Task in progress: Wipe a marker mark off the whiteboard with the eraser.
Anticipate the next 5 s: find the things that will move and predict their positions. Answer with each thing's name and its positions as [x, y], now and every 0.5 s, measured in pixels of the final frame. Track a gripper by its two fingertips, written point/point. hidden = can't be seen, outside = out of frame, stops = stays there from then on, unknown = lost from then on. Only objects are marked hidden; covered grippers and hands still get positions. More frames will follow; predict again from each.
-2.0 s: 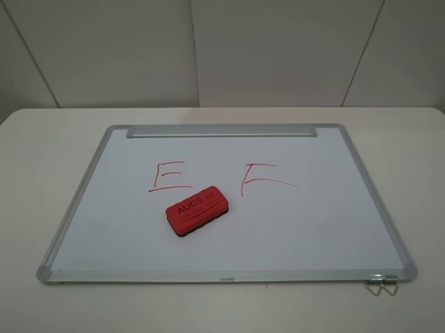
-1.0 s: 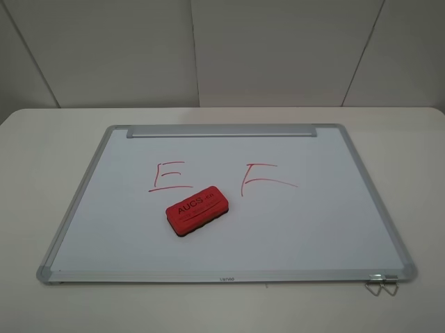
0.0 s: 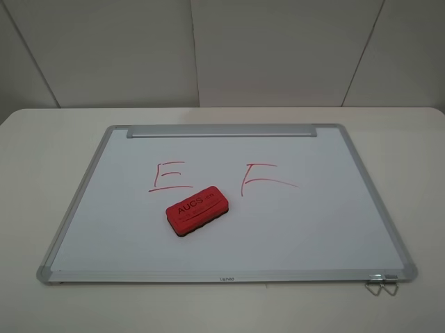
black robot gripper: outside outside outside [78, 178]/[83, 182] [148, 175]/[152, 181] [191, 180]/[202, 191] [190, 187]/[208, 203] [189, 192]/[211, 212] [190, 196]/[212, 216] [190, 200]/[213, 220] [192, 200]/[213, 221]

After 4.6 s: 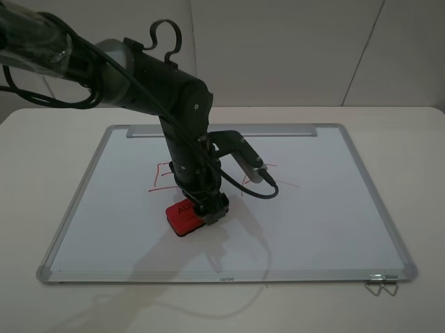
red whiteboard eraser: [197, 211] [197, 211] [197, 210] [197, 210] [190, 195] [158, 176] [129, 166] [119, 169] [130, 172] [141, 176] [165, 172]
black robot gripper: [191, 200]/[213, 221] [192, 200]/[213, 221] [194, 200]/[214, 221] [195, 200]/[215, 221] [187, 184]/[208, 202] [152, 165]/[177, 180] [120, 157]/[147, 168] [109, 161]/[137, 169] [118, 166]/[147, 172] [127, 171]/[157, 174] [152, 168]/[181, 171]

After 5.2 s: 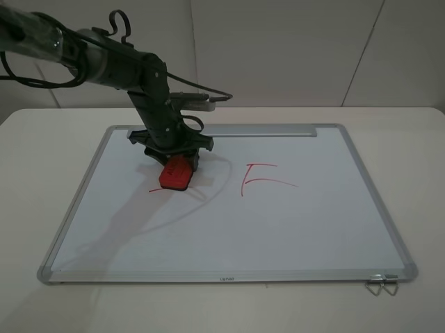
red whiteboard eraser: [179, 169] [199, 172] [170, 179] [145, 185] [183, 189] [218, 192] [202, 188] [177, 185] [183, 192] [185, 201] [161, 226]
black robot gripper: [165, 165]/[195, 169] [187, 167]/[216, 172] [160, 172]/[186, 180] [136, 178]/[161, 186] [174, 181]/[199, 191] [211, 183]/[235, 194] [194, 180]/[218, 191] [168, 178]/[193, 189] [175, 184]/[199, 196] [177, 192]/[201, 205] [150, 216]/[179, 228]

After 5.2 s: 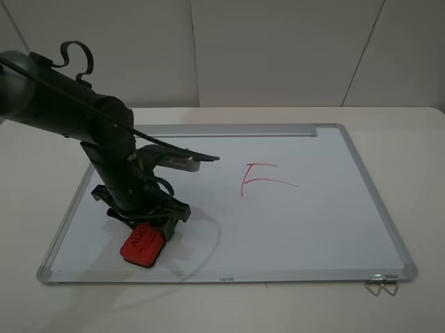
red whiteboard eraser: [149, 238] [129, 233] [109, 229] [104, 228] stops
black robot gripper: [137, 228]/[169, 239] [113, 226]/[151, 232] [89, 225]/[132, 226] [70, 201]/[120, 202] [26, 155]/[73, 159] outside outside outside outside outside outside

